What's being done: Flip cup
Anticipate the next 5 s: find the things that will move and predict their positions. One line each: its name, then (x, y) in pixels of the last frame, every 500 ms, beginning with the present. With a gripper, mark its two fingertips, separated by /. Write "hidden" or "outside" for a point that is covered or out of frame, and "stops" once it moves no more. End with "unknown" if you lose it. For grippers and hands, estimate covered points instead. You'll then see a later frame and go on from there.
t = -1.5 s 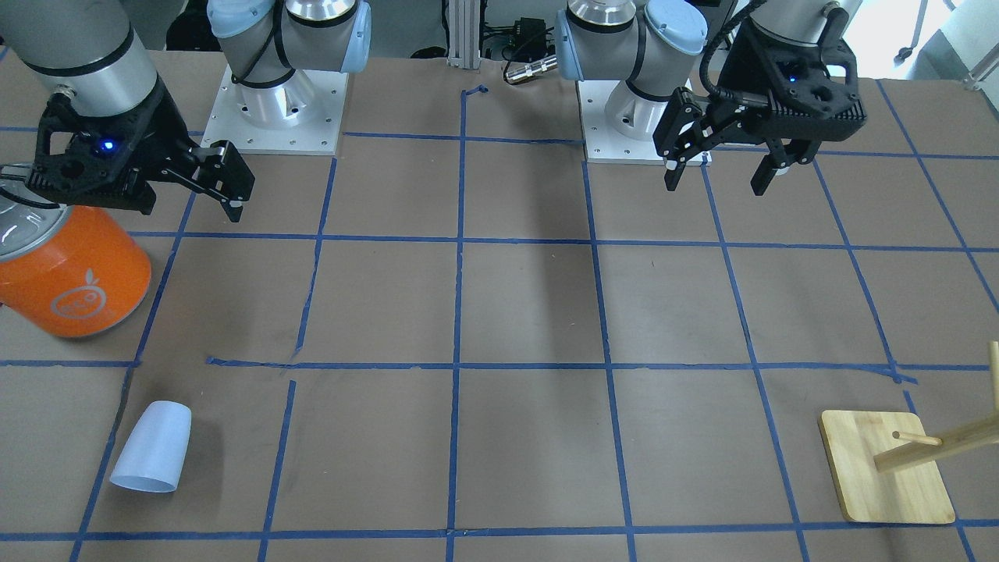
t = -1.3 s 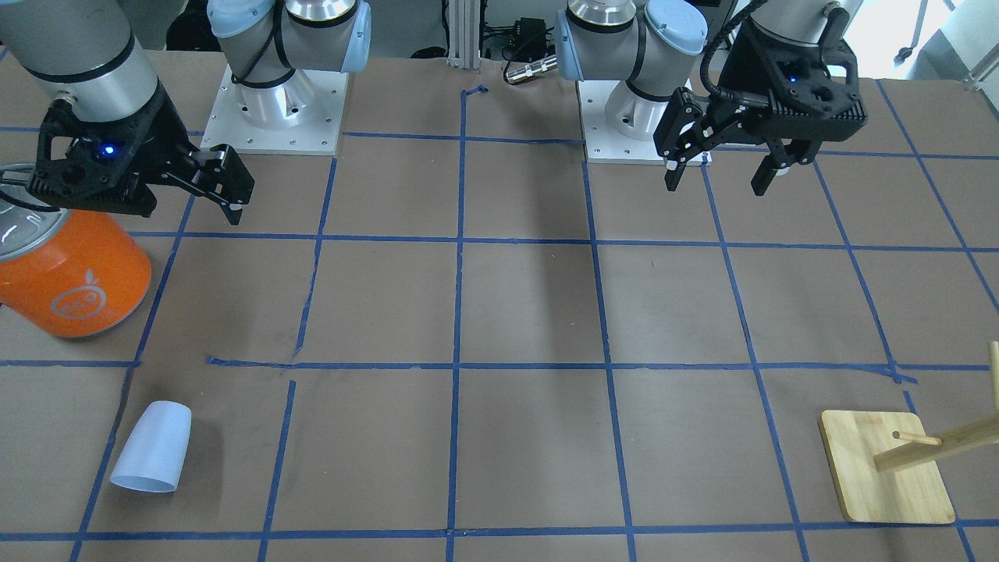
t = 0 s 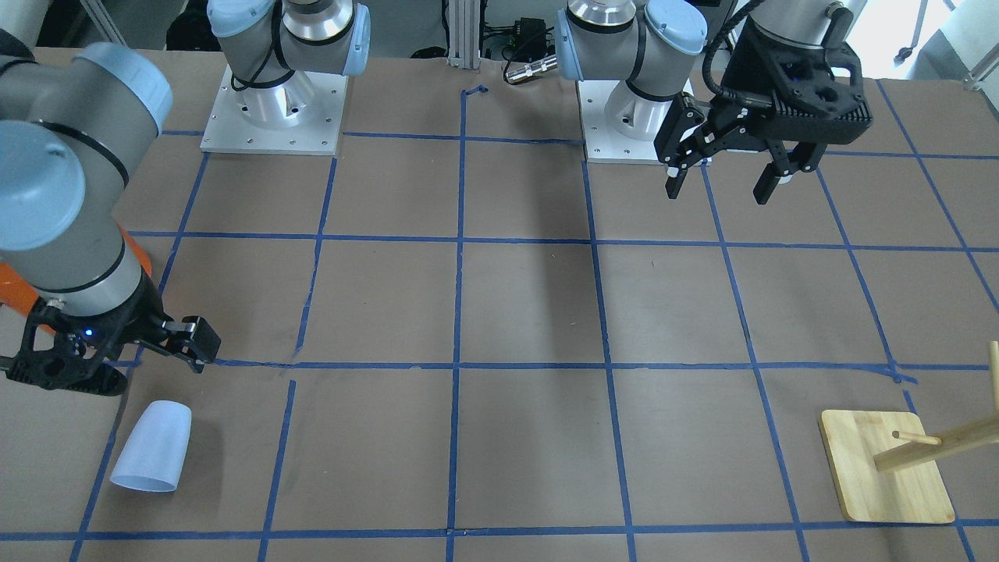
light blue cup: (151, 448) (151, 448) (151, 448) (189, 449) (267, 451) (344, 453) (417, 440) (486, 407) (510, 398) (520, 395) (525, 398)
robot's left gripper: (753, 201)/(672, 196) (755, 209)/(674, 205) (751, 214)/(671, 210) (749, 216)/(670, 211) (750, 208)/(671, 204) (742, 210)/(664, 206) (741, 203)/(664, 199) (737, 194)/(661, 190) stops
robot's right gripper: (198, 364)/(121, 353) (172, 437)/(100, 428) (179, 454)/(112, 446) (187, 457)/(123, 449) (198, 468)/(141, 467) (325, 455)/(267, 482) (448, 410)/(424, 455) (503, 384)/(506, 427) (517, 378)/(524, 419) (523, 375)/(530, 416) (527, 373)/(535, 418)

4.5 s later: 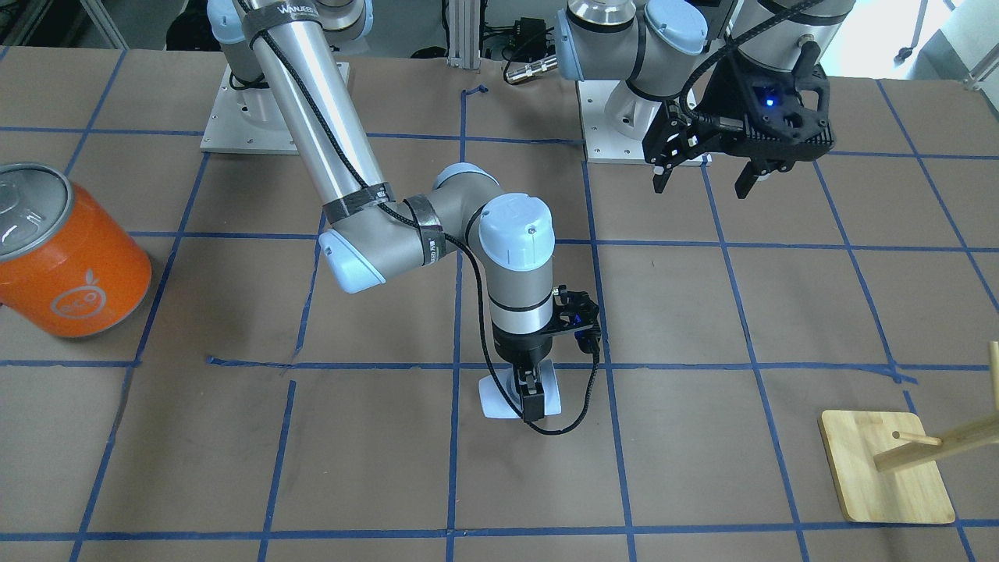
light blue cup: (520, 395) (525, 398) (530, 401) (535, 404) (535, 401) (534, 398) (534, 396) (534, 395) (534, 394) (535, 392) (611, 428)
robot's left gripper: (734, 194)/(659, 189) (734, 193)/(659, 188) (736, 195)/(660, 190) (747, 210)/(674, 207) (694, 304)/(631, 295) (635, 392)/(584, 382) (575, 411)/(536, 402) (552, 402)/(519, 396) (528, 396)/(518, 394) (541, 400)/(538, 400) (646, 455)/(642, 455)
robot's right gripper: (522, 375)/(530, 416) (526, 374)/(534, 418) (531, 358)/(535, 409) (521, 346)/(489, 395) (454, 359)/(385, 386) (340, 345)/(255, 356) (307, 310)/(222, 306) (307, 282)/(225, 275) (316, 276)/(233, 271) (318, 263)/(235, 259) (326, 222)/(245, 220)

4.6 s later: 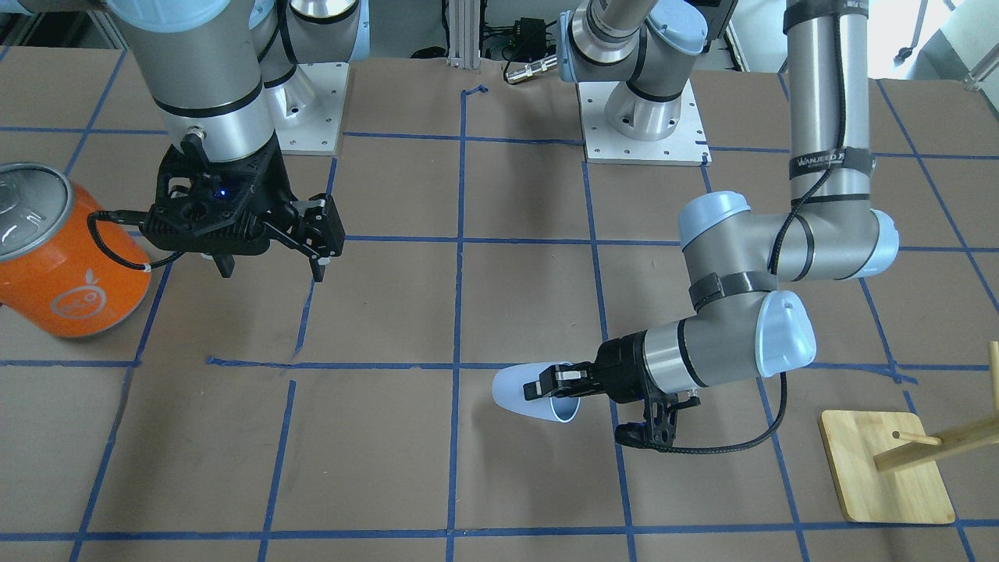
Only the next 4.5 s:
light blue cup: (535, 392) (628, 436) (715, 477) (714, 467) (714, 456) stops
robot's left gripper: (557, 408)/(554, 408) (661, 461)/(657, 461) (696, 476)/(692, 476) (696, 462)/(691, 461) (728, 439)/(674, 434) (729, 320)/(649, 313) (716, 247)/(633, 238) (715, 236)/(632, 227) stops
robot's right gripper: (318, 257)/(235, 252) (328, 216)/(248, 215) (295, 219)/(216, 218) (292, 209)/(214, 207) stops

